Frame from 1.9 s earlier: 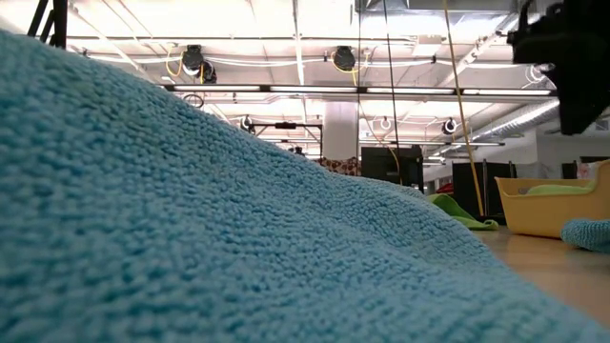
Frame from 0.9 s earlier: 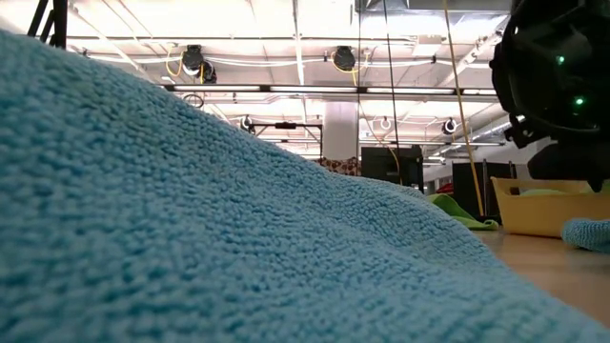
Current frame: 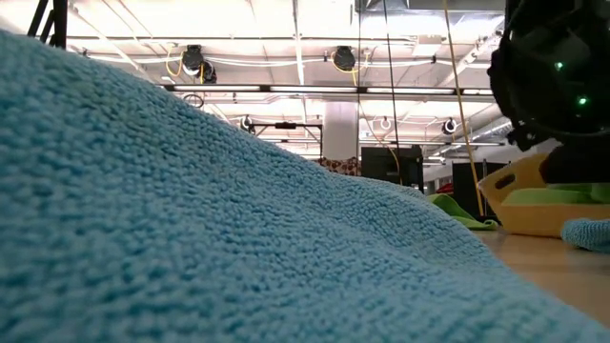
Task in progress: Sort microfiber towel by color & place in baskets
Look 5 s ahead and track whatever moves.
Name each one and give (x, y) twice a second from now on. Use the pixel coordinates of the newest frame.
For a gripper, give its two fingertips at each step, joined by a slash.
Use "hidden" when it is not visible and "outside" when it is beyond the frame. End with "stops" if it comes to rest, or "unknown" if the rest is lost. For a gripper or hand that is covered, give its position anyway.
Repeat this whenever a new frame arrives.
light green microfiber towel: (560, 202) (554, 199) (541, 200) stops
green microfiber towel: (434, 213) (434, 213) (434, 213) (434, 213) (434, 213) (425, 215) (393, 196) (334, 108) (313, 77) (303, 64) (294, 50)
robot's right gripper: outside (576, 206)/(576, 206) (531, 165)/(531, 165) (412, 154)/(418, 154) (393, 188)/(414, 182) (390, 228)/(406, 221) (385, 188)/(386, 188) (342, 66)/(342, 67) outside outside outside

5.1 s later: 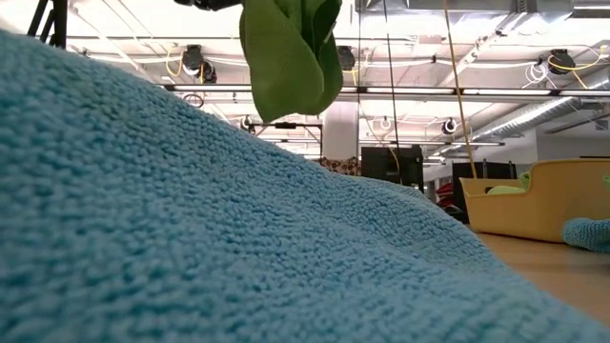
green microfiber towel: (292, 48) (283, 36) (273, 22) (259, 11) (248, 5) (248, 1) (259, 0) stops
robot's right gripper: outside outside outside outside/(321, 11) outside outside outside outside outside outside outside

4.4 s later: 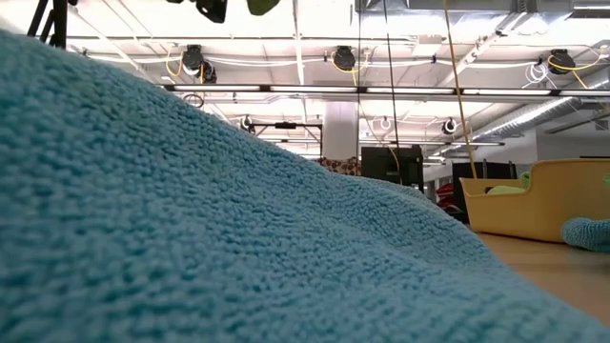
green microfiber towel: (262, 0) (262, 0) (264, 0) (265, 0) (266, 0) (268, 6) (273, 15) (277, 25) (274, 19) (265, 11) (238, 0)
robot's right gripper: outside outside outside outside outside outside outside outside (343, 5)/outside outside outside

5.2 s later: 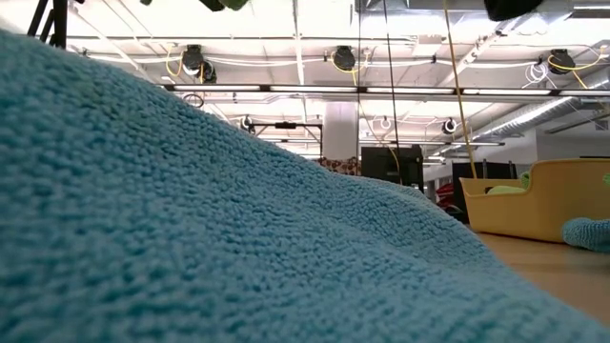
green microfiber towel: (227, 0) (234, 0) (240, 6) (241, 5) (242, 3) (242, 2) (243, 2) (245, 1) hidden hidden hidden

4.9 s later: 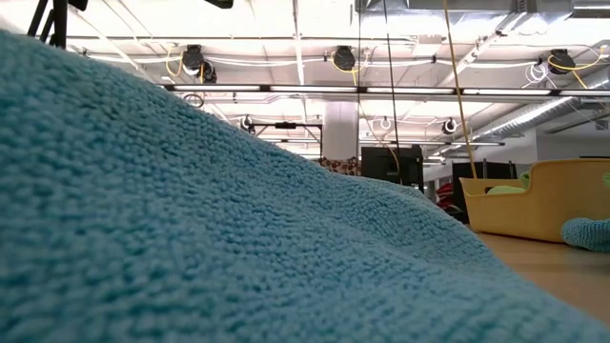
green microfiber towel: hidden hidden hidden (474, 59) (510, 109) (545, 163) (538, 178) (545, 174) stops
robot's left gripper: outside outside outside outside outside outside outside (255, 0)/outside outside outside (253, 7)/outside
robot's right gripper: outside outside outside outside (526, 97)/(526, 97) (537, 172)/(537, 172) (512, 196)/(515, 194) (513, 143)/(521, 137) (541, 156)/(541, 156) (543, 201)/(543, 201) (521, 133)/(521, 133)

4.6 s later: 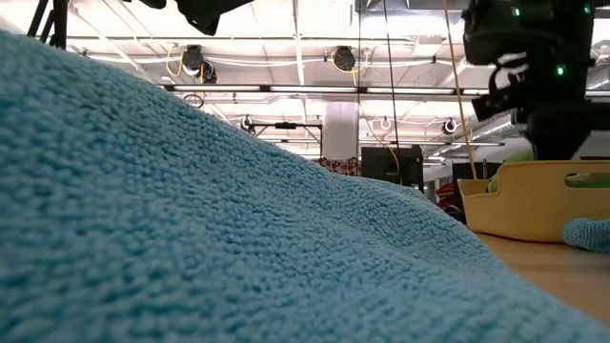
blue microfiber towel: (219, 229) (219, 229) (219, 229) (219, 229) (221, 230) (234, 230) (242, 168) (274, 45) (292, 7) stops
robot's left gripper: outside (251, 12)/outside outside (246, 5)/outside (251, 12)/outside (251, 12)/outside (254, 2)/outside outside outside outside outside
robot's right gripper: (540, 188)/(540, 188) (504, 114)/(504, 114) outside (319, 40)/(319, 64) (290, 188)/(305, 190) (294, 291)/(309, 267) (295, 235)/(296, 233) outside outside outside outside

